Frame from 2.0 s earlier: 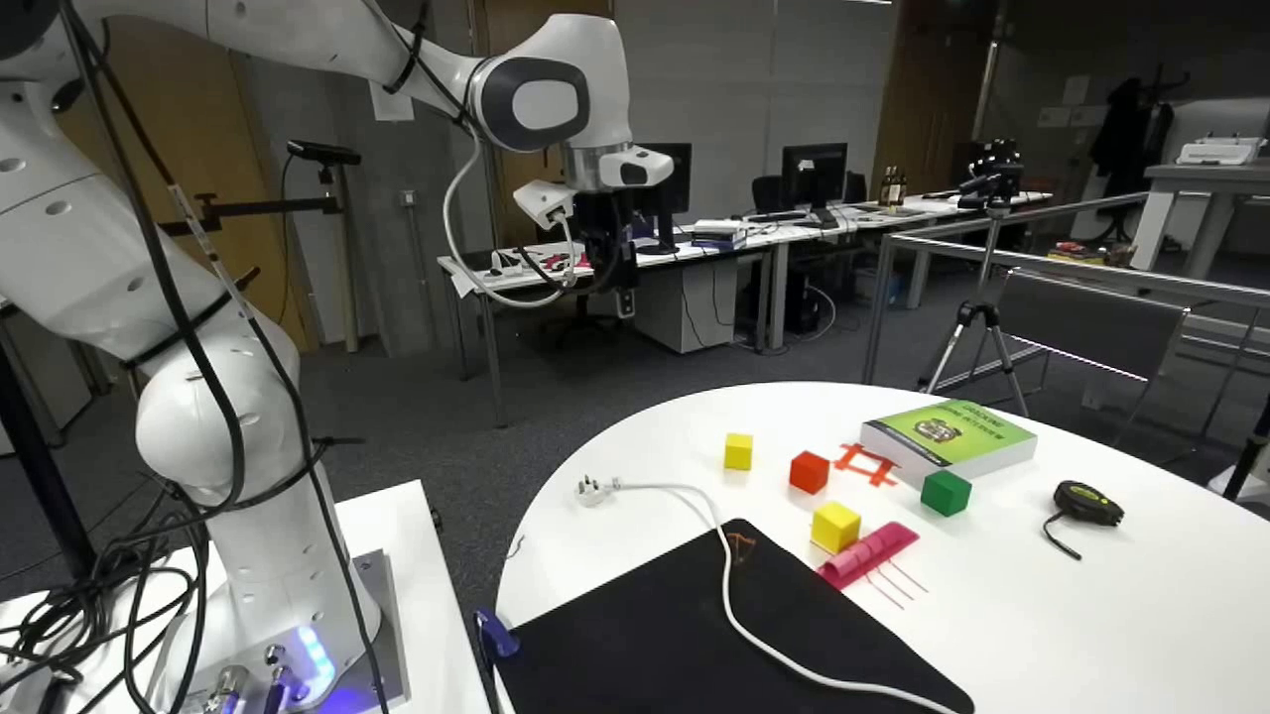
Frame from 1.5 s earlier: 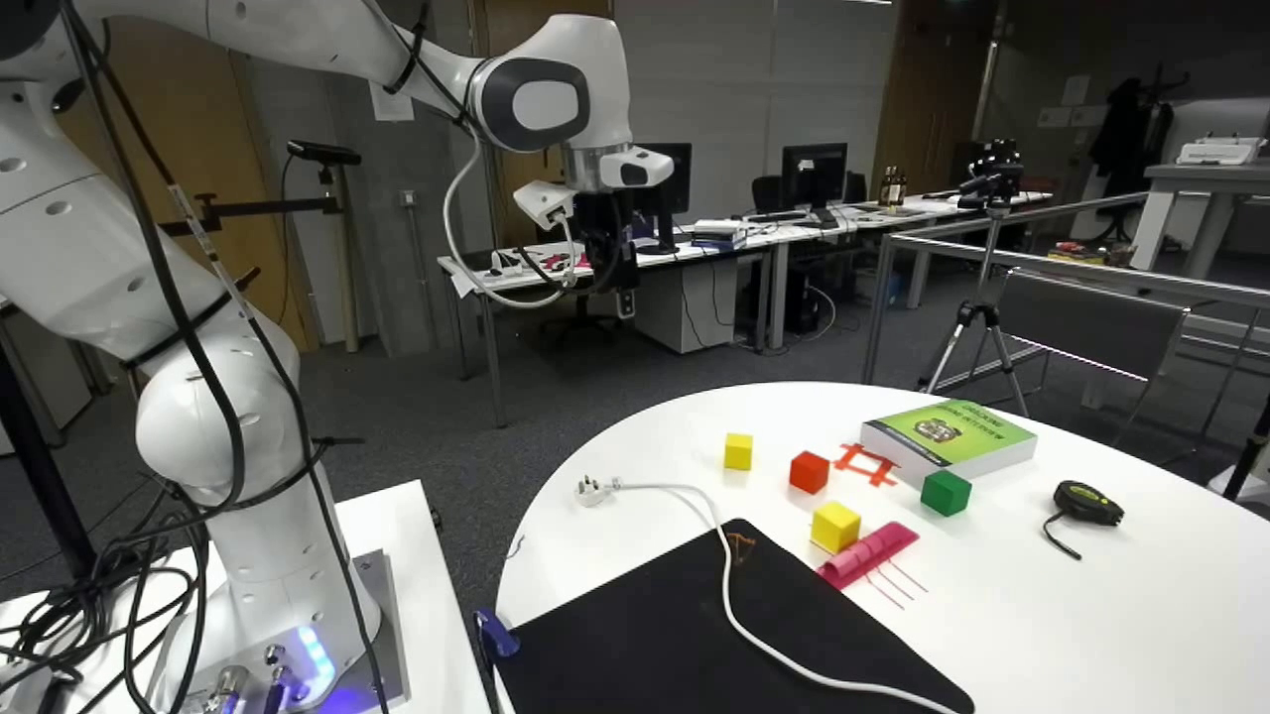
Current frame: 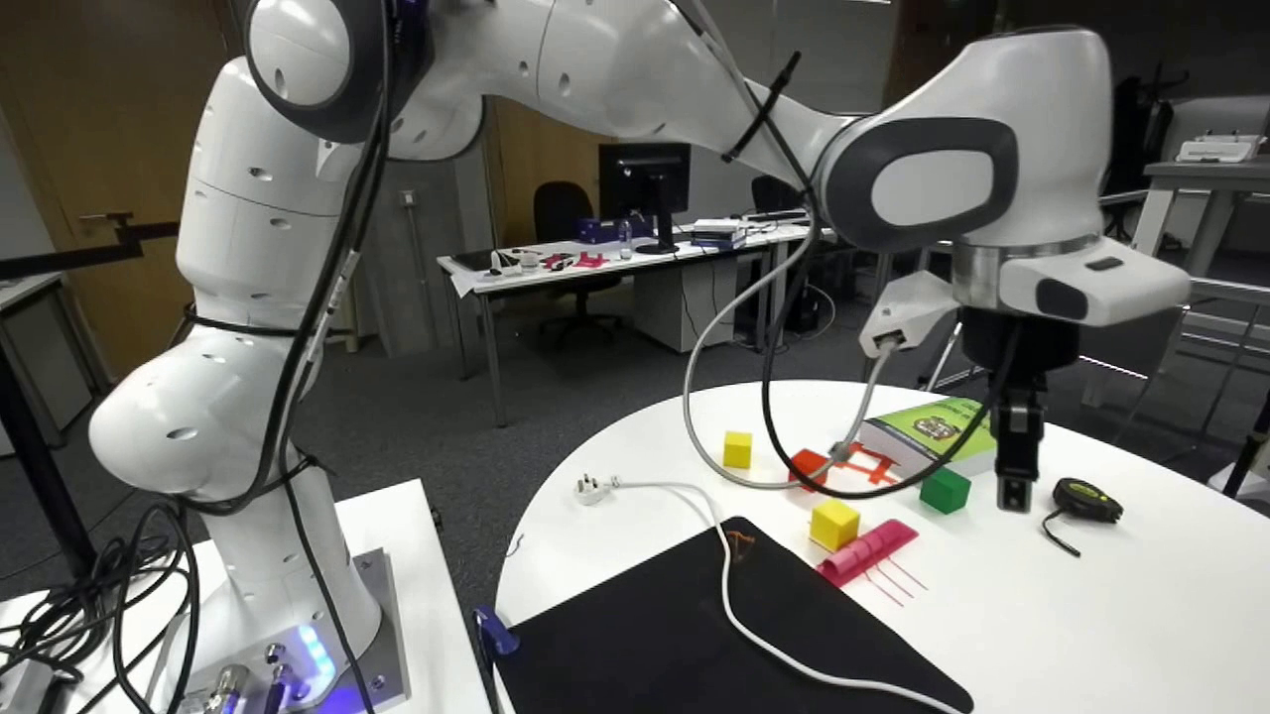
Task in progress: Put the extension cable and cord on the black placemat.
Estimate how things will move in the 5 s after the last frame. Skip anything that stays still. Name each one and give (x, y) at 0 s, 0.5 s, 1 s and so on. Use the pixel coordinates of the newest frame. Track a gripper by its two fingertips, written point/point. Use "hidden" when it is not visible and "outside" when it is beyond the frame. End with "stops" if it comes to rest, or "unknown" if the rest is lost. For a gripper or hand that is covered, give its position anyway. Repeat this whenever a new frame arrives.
gripper: (1020, 516)/(1017, 459) (1061, 694)/(1103, 633) outside outside outside/(1200, 686) outside outside outside outside outside outside

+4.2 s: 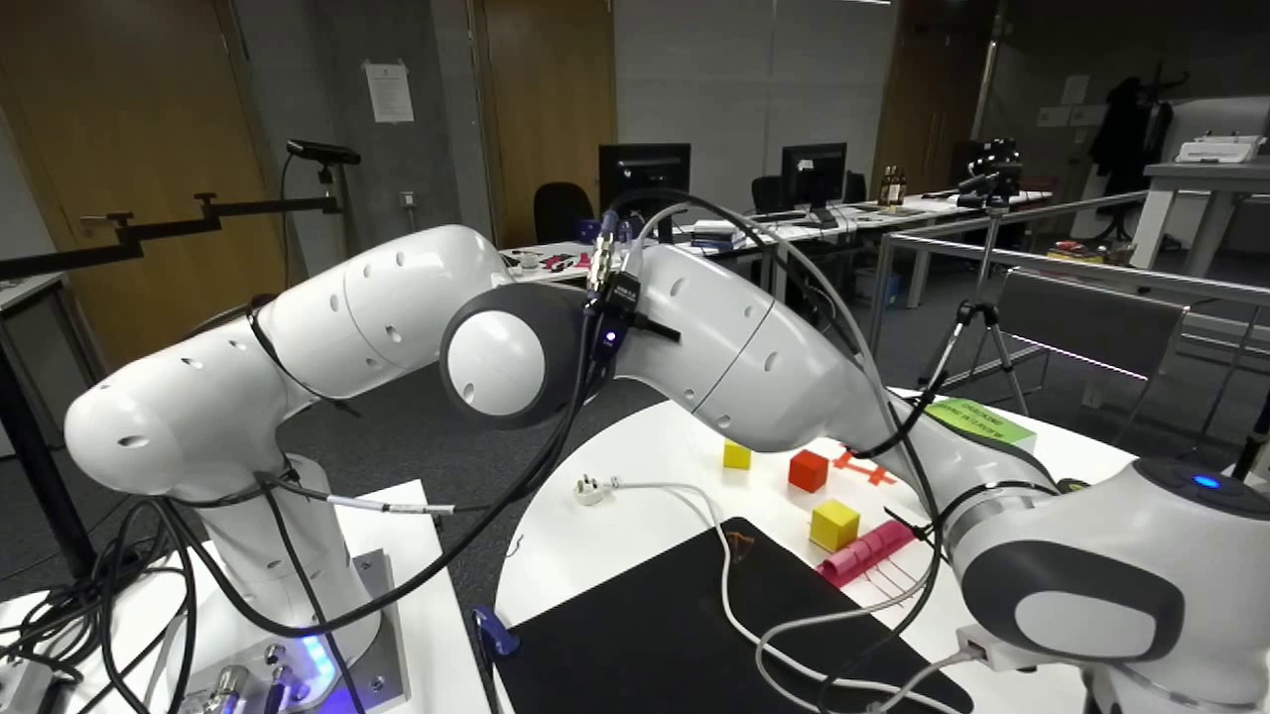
white power strip: hidden hidden hidden (1167, 701) (1131, 676) (1039, 660) (950, 652) (895, 651) (857, 652) (834, 653) (786, 655)
gripper: outside outside outside outside outside/(1189, 696) (1026, 682)/(1068, 657) (884, 659)/(916, 625) (838, 660)/(868, 624) (818, 665)/(849, 631) (792, 653)/(820, 621) (734, 643)/(766, 618)

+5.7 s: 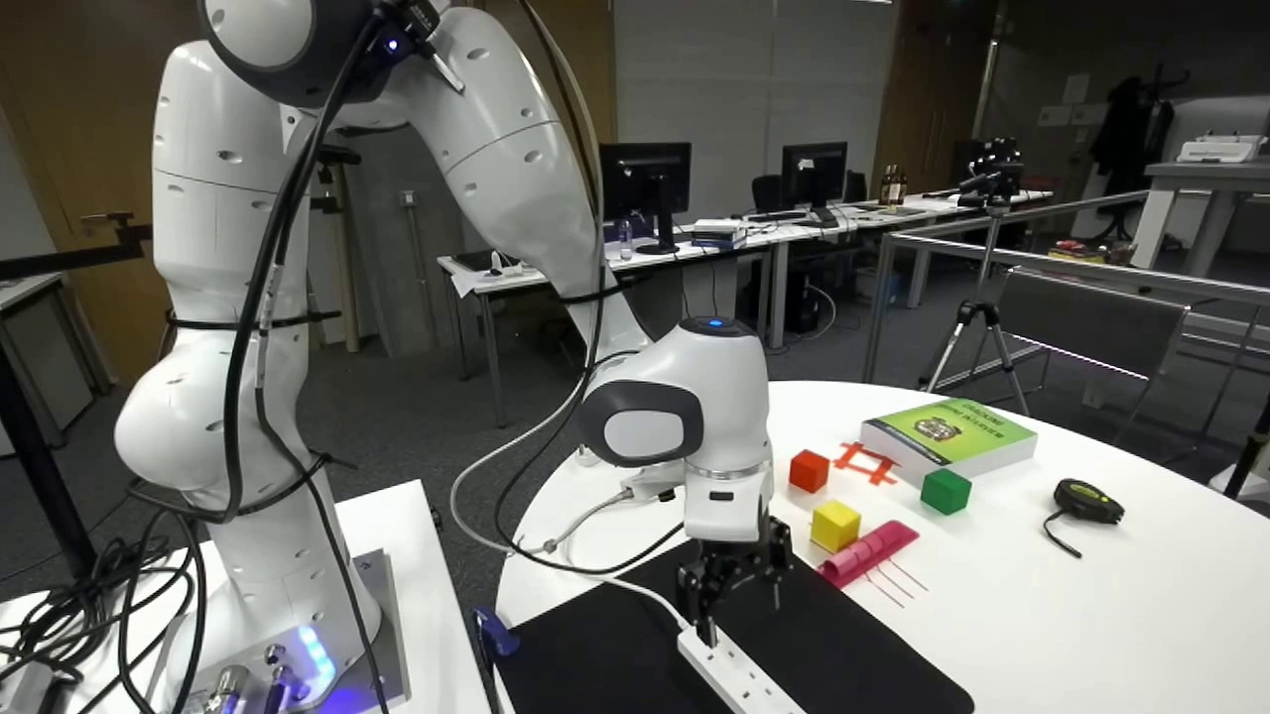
gripper: (714, 643)/(767, 609) (711, 656)/(765, 612) (657, 668)/(690, 611) (665, 592)/(667, 540) (673, 575)/(662, 527) (671, 559)/(654, 515) (639, 469)/(607, 445) (606, 460)/(567, 445) (603, 461)/(561, 445) (596, 426)/(549, 419) (602, 412)/(565, 400)

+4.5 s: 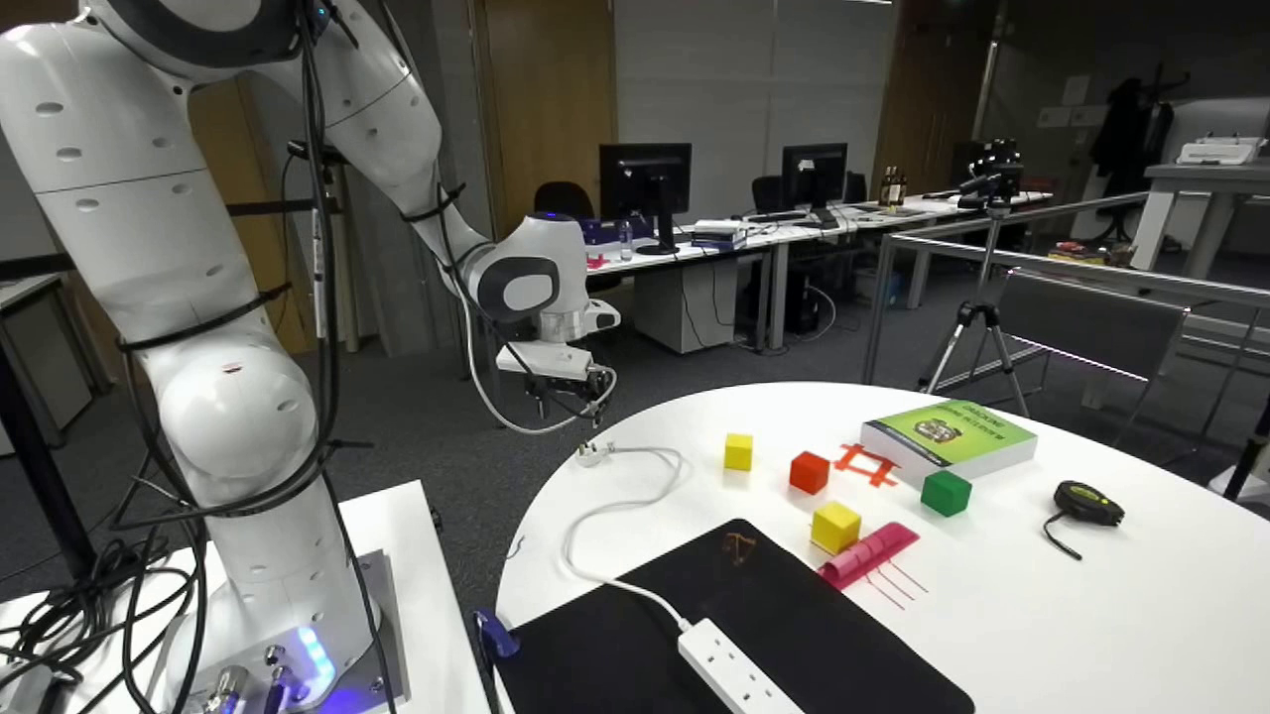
white corded plug: (591, 454) (591, 454) (591, 454) (591, 454) (591, 454) (591, 452) (591, 438) (597, 418) (609, 396) (627, 370) (690, 364)
gripper: (596, 423)/(549, 416) (603, 413)/(566, 401) (614, 428)/(579, 416) (617, 435)/(583, 423) (610, 451)/(575, 438) (599, 456)/(575, 447) (598, 452)/(582, 447) (603, 424)/(588, 419) (604, 406)/(589, 400) (622, 375)/(609, 367) (688, 367)/(677, 353)

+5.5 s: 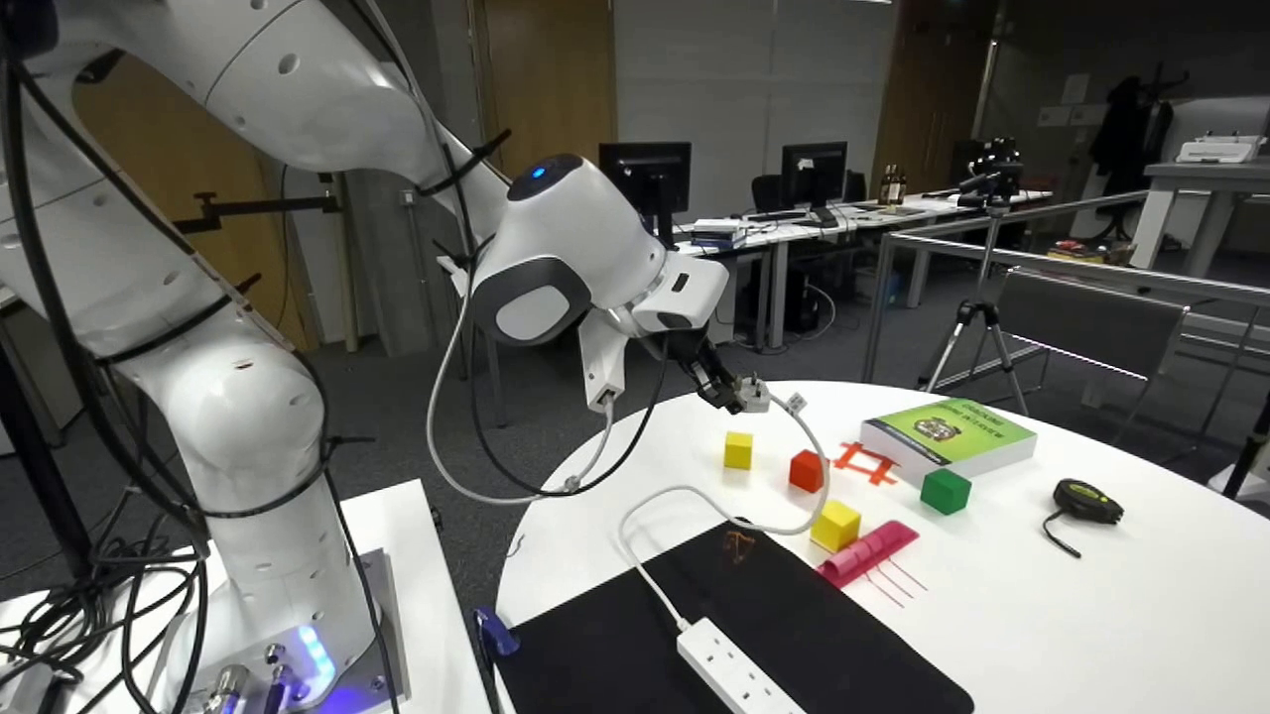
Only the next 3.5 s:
white corded plug: (750, 395) (766, 496) (782, 597) (843, 590) (905, 584) stops
gripper: (741, 409)/(731, 389) (756, 456)/(744, 435) (759, 481)/(743, 463) (761, 486)/(743, 470) (758, 455)/(741, 440) (737, 394)/(709, 358) (666, 388)/(642, 343) (662, 387)/(636, 347)

